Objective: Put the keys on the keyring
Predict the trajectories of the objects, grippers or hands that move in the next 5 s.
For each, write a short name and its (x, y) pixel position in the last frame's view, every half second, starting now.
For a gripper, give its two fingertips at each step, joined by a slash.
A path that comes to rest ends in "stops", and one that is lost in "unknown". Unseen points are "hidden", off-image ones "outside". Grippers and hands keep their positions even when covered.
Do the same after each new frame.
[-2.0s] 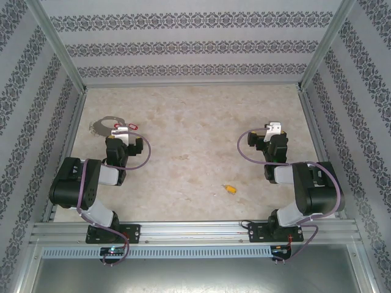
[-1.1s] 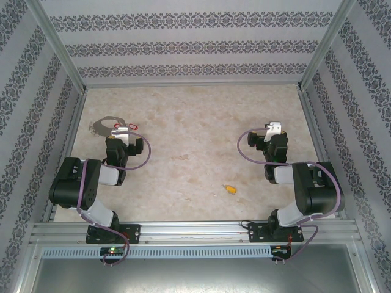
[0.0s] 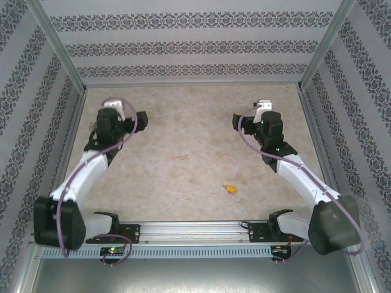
metal keyring plate with red-tagged keys: (110, 127) (110, 127) (110, 127) (110, 127) (111, 128) (112, 129) (113, 129) (128, 138) (146, 149) (164, 160) (162, 161)
robot's left gripper: (122, 118)/(143, 114) (118, 112)/(137, 108) (116, 120)/(135, 115) (118, 122)/(133, 117) (119, 134)/(130, 126) (115, 126)/(126, 119) (121, 135)/(130, 129) (124, 132)/(126, 131) (134, 142)/(134, 142) (171, 169)/(175, 167) (160, 148)/(169, 144)
robot's right gripper: (238, 114)/(260, 114) (225, 123)/(244, 122) (222, 121)/(241, 119) (222, 119)/(241, 117) (222, 118)/(241, 116) (223, 118)/(241, 116) (222, 118)/(241, 116) (223, 118)/(241, 116) (224, 125)/(242, 123) (218, 141)/(235, 139) (193, 159)/(206, 154)

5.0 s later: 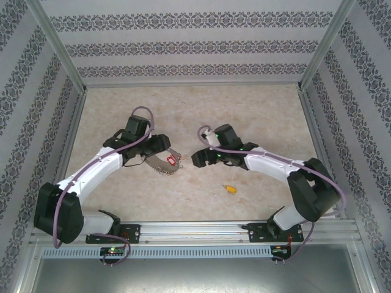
robot's left gripper: (160, 148)/(169, 145) (148, 151)/(157, 147) (149, 150)/(157, 145) (149, 149)/(157, 145) (150, 149)/(158, 145) (148, 148)/(156, 144) (149, 148)/(156, 144) (147, 147)/(154, 143) stops
robot's right gripper: (194, 159)/(207, 154) (177, 169)/(183, 163) (179, 169)/(183, 165) (180, 165)/(183, 162) (178, 166)/(182, 162) (184, 161)/(187, 159) (182, 168)/(185, 164) (180, 173)/(181, 170) (180, 170)/(180, 169) stops

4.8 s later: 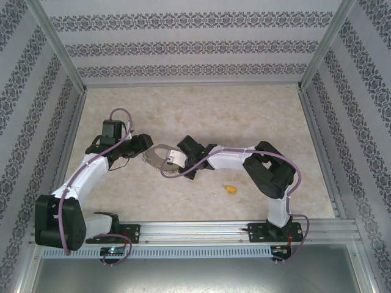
robot's right gripper: (181, 170)/(181, 170) (182, 169)/(185, 161) (182, 166)/(183, 163) (181, 163)/(182, 161) (183, 165)/(183, 165) (179, 166)/(183, 159) (177, 167)/(178, 166) (175, 166)/(176, 165) (176, 166)/(178, 164) (178, 165)/(180, 163) (178, 164)/(181, 162)

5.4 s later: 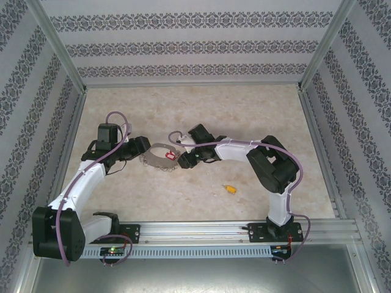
metal keyring plate with red-tagged keys: (160, 157) (160, 157) (159, 156) (159, 156) (171, 163) (178, 168) (178, 171) stops
robot's left gripper: (143, 148)/(150, 144) (143, 148)/(150, 144) (143, 148)/(150, 144) (143, 148)/(150, 144) (143, 145)/(150, 142) (152, 140)/(157, 143) (177, 153)/(177, 156) (178, 154)/(180, 162) (182, 158)/(184, 166) (184, 163)/(184, 163) (183, 163)/(183, 164)
robot's right gripper: (180, 164)/(183, 161) (180, 164)/(182, 164) (179, 164)/(180, 163) (178, 162)/(178, 162) (179, 157)/(179, 157) (186, 155)/(186, 155) (186, 158)/(186, 158) (185, 160)/(185, 160) stops

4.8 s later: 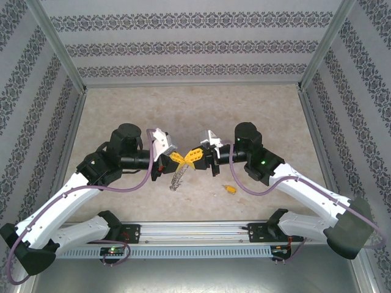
metal keyring plate with red-tagged keys: (179, 173) (179, 175) (179, 176) (181, 177) (185, 177) (187, 177) (186, 177) (186, 177) (187, 177) (188, 177) (190, 177)
robot's left gripper: (184, 162)/(184, 163) (184, 163)/(184, 164) (183, 163)/(184, 165) (184, 164)/(184, 164) (183, 164)/(184, 164) (184, 165)/(184, 165) (184, 165)/(184, 165) (183, 160)/(185, 169) stops
robot's right gripper: (185, 161)/(185, 161) (185, 162)/(185, 162) (185, 162)/(185, 162) (185, 163)/(185, 163) (192, 167)/(192, 159) (190, 166)/(190, 161) (187, 167)/(187, 166) (189, 165)/(189, 165) (191, 164)/(191, 164) (192, 167)/(192, 167) (191, 167)/(191, 167)

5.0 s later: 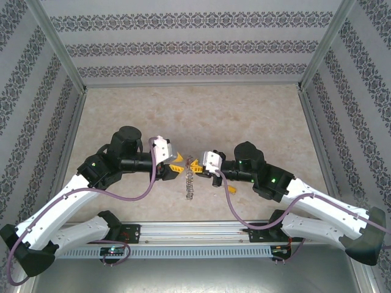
robot's left gripper: (183, 161)/(184, 170) (184, 163)/(184, 173) (185, 161)/(186, 172) (185, 161)/(186, 171) (186, 162)/(186, 171) (189, 165)/(189, 171) (190, 164)/(190, 168) (190, 165)/(190, 167) (190, 166)/(190, 166) (189, 166)/(189, 166) (189, 163)/(189, 163)
robot's right gripper: (191, 167)/(191, 167) (192, 167)/(192, 167) (192, 167)/(192, 167) (193, 166)/(193, 166) (193, 166)/(193, 166) (193, 167)/(193, 167) (192, 167)/(192, 167) (192, 168)/(192, 168) (192, 168)/(192, 168) (192, 169)/(195, 160) (207, 158)/(212, 151)

